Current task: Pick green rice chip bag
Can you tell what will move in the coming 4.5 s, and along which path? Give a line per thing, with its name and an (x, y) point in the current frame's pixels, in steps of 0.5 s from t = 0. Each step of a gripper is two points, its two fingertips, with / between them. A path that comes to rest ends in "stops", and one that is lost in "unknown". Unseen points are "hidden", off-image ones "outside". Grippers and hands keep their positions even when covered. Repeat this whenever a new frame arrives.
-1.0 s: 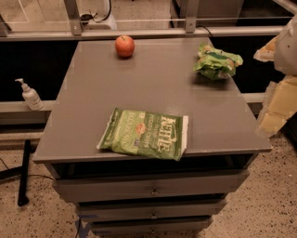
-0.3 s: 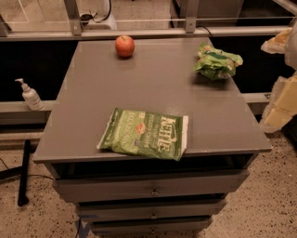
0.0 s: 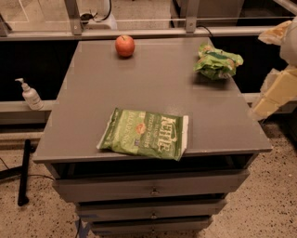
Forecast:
crumpled green rice chip bag: (217, 62) (217, 62) (217, 62) (217, 62) (217, 62) (217, 62) (214, 62) (211, 63) (208, 62) (203, 58)
robot gripper: (253, 116)/(259, 37) (232, 95)/(251, 27) (215, 82)/(240, 24) (204, 79)/(230, 30) (197, 79)/(223, 36) (200, 80)/(221, 44) (201, 76)/(213, 53) (200, 73)/(210, 55) (199, 69)/(206, 54) (197, 60)/(206, 46)

